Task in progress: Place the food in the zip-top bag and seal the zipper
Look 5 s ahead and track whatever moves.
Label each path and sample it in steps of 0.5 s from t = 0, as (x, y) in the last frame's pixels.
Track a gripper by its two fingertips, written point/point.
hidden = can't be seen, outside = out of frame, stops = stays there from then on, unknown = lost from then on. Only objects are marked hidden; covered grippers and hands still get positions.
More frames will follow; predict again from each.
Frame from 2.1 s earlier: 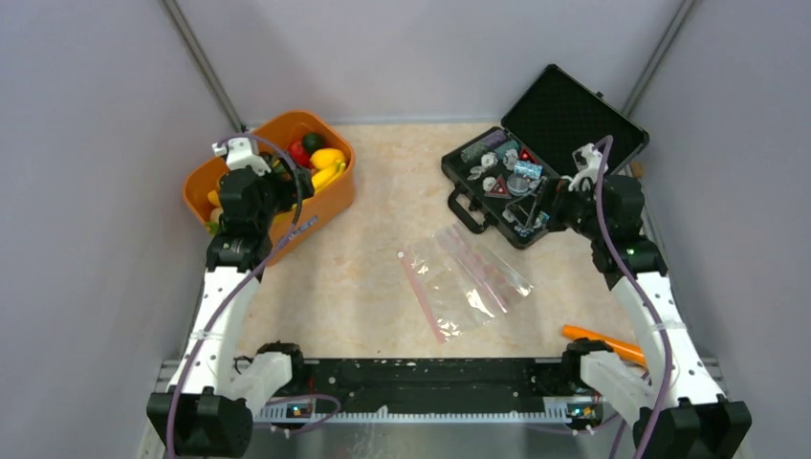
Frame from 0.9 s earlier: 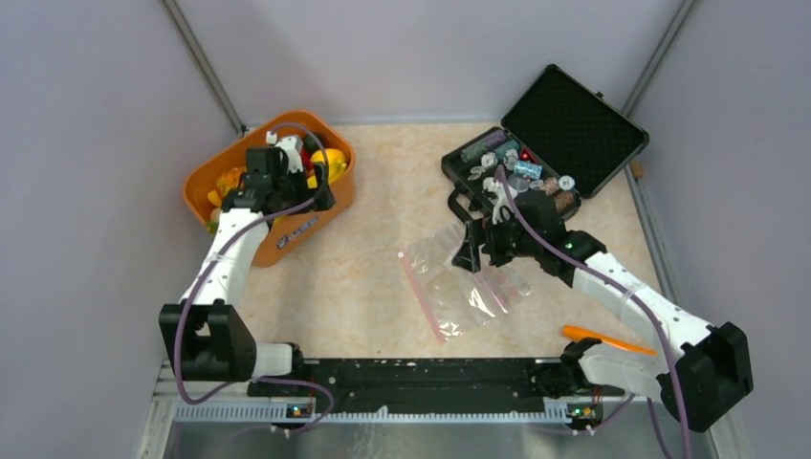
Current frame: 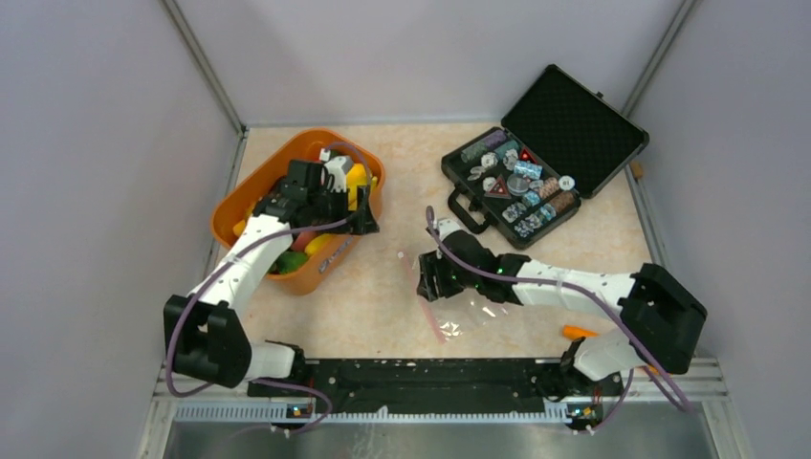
robot's left gripper: (349, 226)/(377, 227) (306, 199)/(342, 198) (301, 199)/(337, 193) (291, 190)/(327, 179) (305, 188)/(340, 180) (330, 190)/(361, 188) (345, 219)/(371, 219) (318, 215)/(348, 212) (311, 217)/(343, 212) (313, 219)/(344, 214) (336, 223)/(364, 225)
robot's right gripper: (419, 290)/(435, 283) (415, 298)/(429, 292) (409, 294)/(415, 291) (407, 294)/(407, 294) (411, 289)/(411, 289) (421, 279)/(421, 279) (431, 276)/(442, 272) (413, 299)/(426, 290) (414, 303)/(423, 296) (416, 300)/(416, 300) (423, 281)/(423, 281)

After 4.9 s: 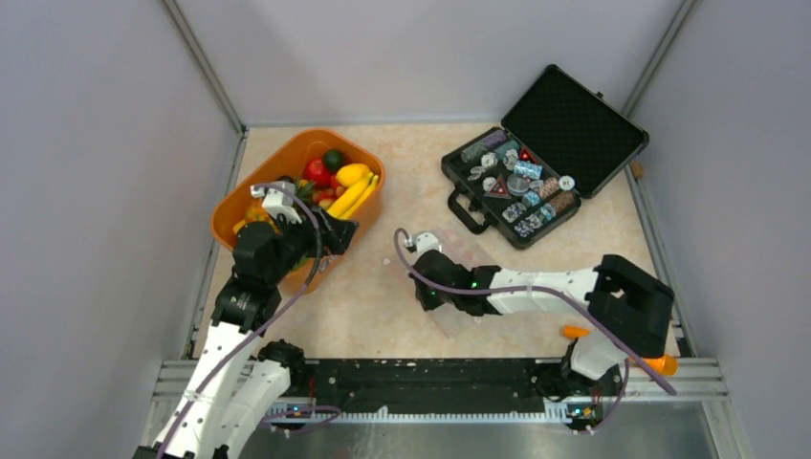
robot's left gripper: (327, 222)/(357, 221) (374, 242)/(398, 250) (395, 271)/(417, 271) (404, 289)/(424, 288) (410, 289)/(429, 285) (419, 283)/(434, 279) (414, 282)/(430, 278) (390, 270)/(410, 264) (379, 271)/(401, 265) (386, 276)/(409, 272) (400, 281)/(421, 278)
robot's right gripper: (418, 293)/(418, 293) (435, 265)/(435, 265) (436, 274)/(436, 274) (437, 281)/(437, 281) (437, 281)/(437, 281) (438, 282)/(438, 282) (435, 284)/(442, 283) (422, 294)/(440, 288) (433, 290)/(437, 289) (434, 288)/(434, 288) (431, 284)/(431, 284)

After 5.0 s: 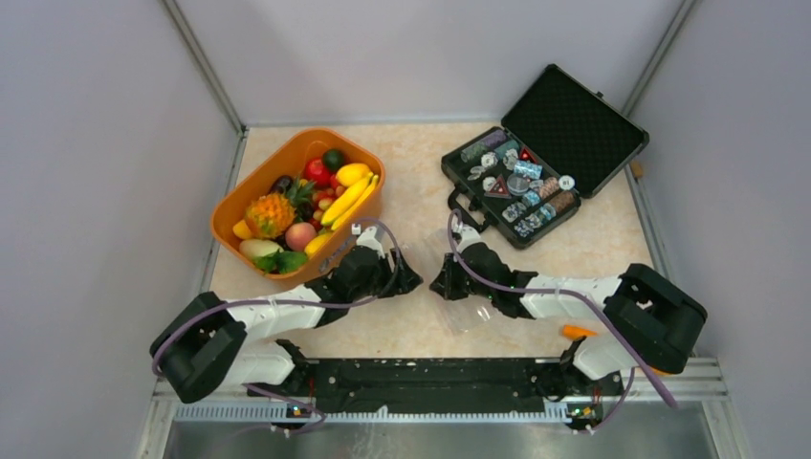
robot's left gripper: (402, 281)/(421, 278) (407, 273)/(418, 269) (410, 271)/(419, 268) (415, 274)/(418, 273) (417, 281)/(419, 280) (417, 282)/(425, 280) (424, 276)/(424, 276) (423, 267)/(423, 267) (423, 259)/(423, 259) stops

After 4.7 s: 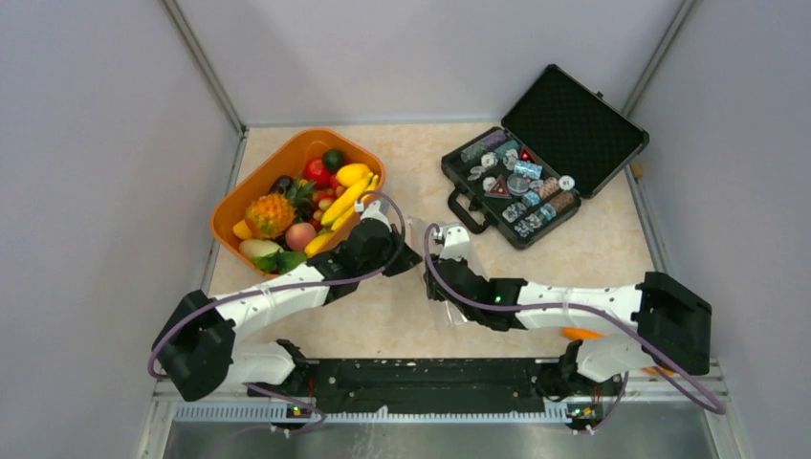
clear zip-top bag: (455, 270) (449, 267) (446, 264) (447, 261) (447, 253) (449, 236) (447, 230) (452, 215) (451, 228) (446, 259) (446, 260)
robot's left gripper: (421, 258)/(421, 258) (420, 258)/(420, 258) (407, 260)/(407, 260) (411, 260)/(424, 258) (417, 265)/(417, 265) (418, 228)/(418, 228) (408, 229)/(408, 229) (423, 210)/(423, 210) (420, 238)/(420, 238) (399, 248)/(407, 247) (388, 249)/(407, 246)
robot's right gripper: (426, 274)/(436, 271) (426, 270)/(430, 269) (433, 260)/(433, 260) (436, 257)/(436, 257) (435, 255)/(435, 255) (458, 221)/(458, 221) (461, 231)/(461, 231) (489, 196)/(489, 196) (444, 241)/(444, 241) (430, 248)/(430, 248) (424, 256)/(424, 256)

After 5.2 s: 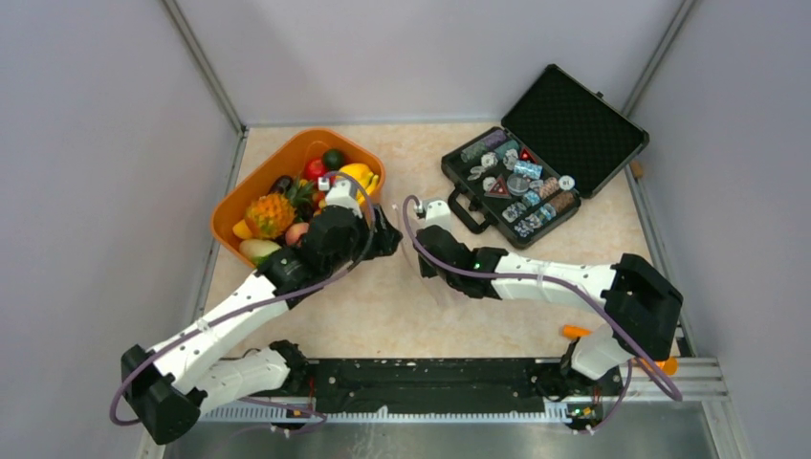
dark green avocado: (333, 160) (333, 160) (333, 160) (333, 160) (333, 160) (333, 160) (314, 151) (362, 202) (395, 235) (400, 242) (402, 248)
robot's left gripper: (371, 236)/(400, 233) (314, 182)/(346, 171) (320, 183)/(347, 173) (321, 161)/(342, 151) (320, 164)/(341, 154) (327, 162)/(340, 155) (307, 155)/(324, 147) (355, 202)/(366, 198) (390, 236)/(398, 233) (394, 243)/(405, 238) (397, 248)/(410, 243)

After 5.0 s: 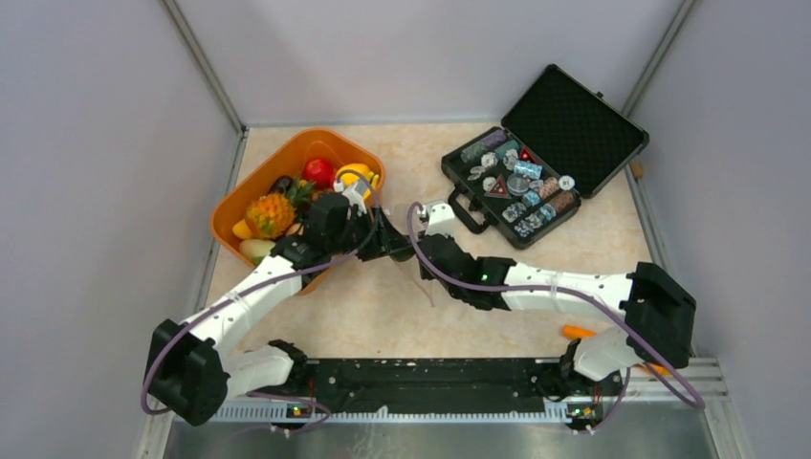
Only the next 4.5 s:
clear zip-top bag: (436, 257) (437, 250) (440, 250) (440, 250) (441, 247) (445, 196) (450, 226) (446, 235) stops
dark green avocado: (402, 249) (408, 243) (423, 257) (426, 265) (431, 265) (447, 215) (464, 251) (459, 264) stops
robot's left gripper: (396, 248)/(410, 243) (399, 242)/(421, 236) (388, 227)/(414, 225) (392, 241)/(416, 239) (405, 234)/(406, 234) (415, 170)/(415, 170) (412, 198)/(412, 198) (388, 218)/(410, 217) (327, 202)/(365, 200) (314, 182)/(345, 172)
robot's right gripper: (421, 251)/(421, 251) (422, 243)/(422, 243) (426, 240)/(426, 240) (427, 239)/(427, 239) (429, 238)/(429, 238) (457, 184)/(457, 184) (460, 202)/(460, 202) (439, 224)/(439, 224) (432, 228)/(432, 228) (430, 234)/(430, 234)

